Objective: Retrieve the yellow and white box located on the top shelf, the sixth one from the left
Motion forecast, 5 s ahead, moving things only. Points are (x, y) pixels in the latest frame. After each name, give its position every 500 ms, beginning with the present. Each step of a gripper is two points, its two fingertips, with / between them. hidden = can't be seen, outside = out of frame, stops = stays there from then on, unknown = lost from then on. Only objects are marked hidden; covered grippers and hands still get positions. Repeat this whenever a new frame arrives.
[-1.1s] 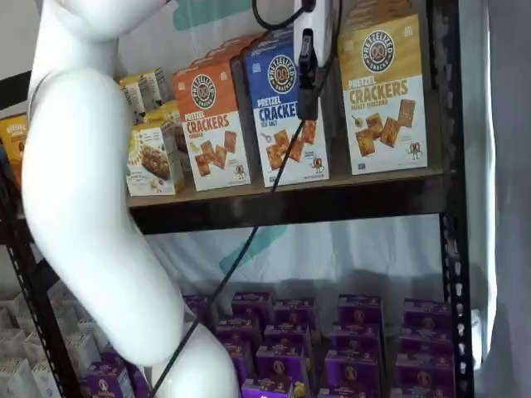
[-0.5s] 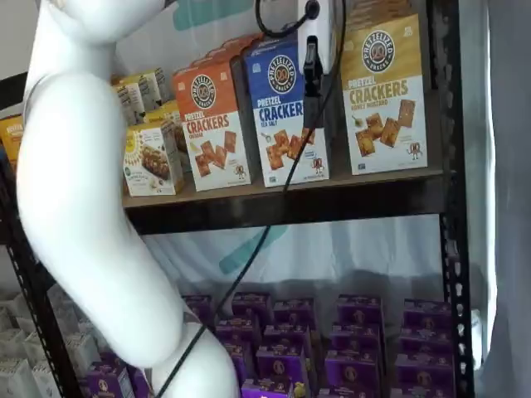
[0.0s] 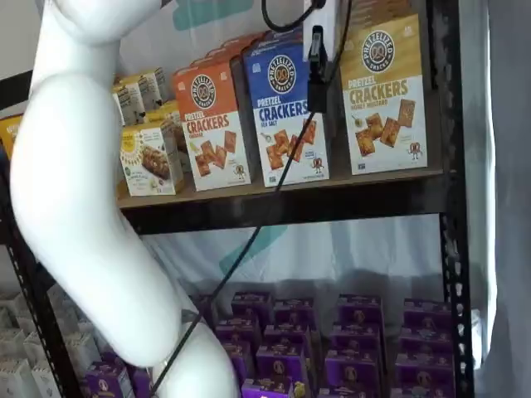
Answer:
gripper: (318, 110)/(326, 82) (317, 85)/(327, 51) (319, 62)/(330, 23) (323, 56)/(334, 16) (331, 54)/(341, 16) (339, 52)/(348, 15) (344, 48)/(351, 12) (346, 48)/(353, 14) (348, 51)/(354, 17) (350, 55)/(355, 23) (350, 54)/(354, 27)

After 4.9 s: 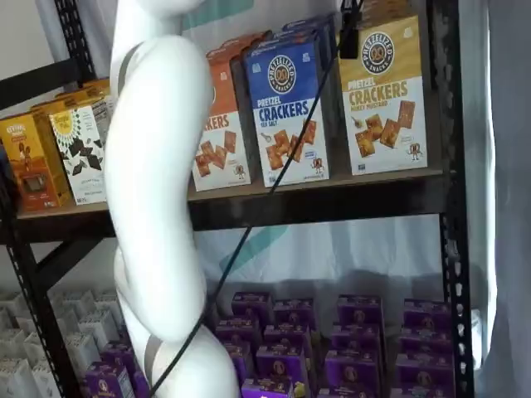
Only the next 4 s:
yellow and white pretzel crackers box: (382, 97) (382, 98) (382, 98) (382, 98) (382, 98) (382, 99) (379, 99) (376, 102) (373, 110)
gripper: (349, 54)/(354, 26) (351, 55)/(355, 30) (352, 59)/(356, 36) (355, 60)/(358, 37) (356, 60)/(359, 38) (357, 59)/(359, 39) (354, 55)/(357, 37) (351, 57)/(354, 38) (344, 68)/(348, 49)

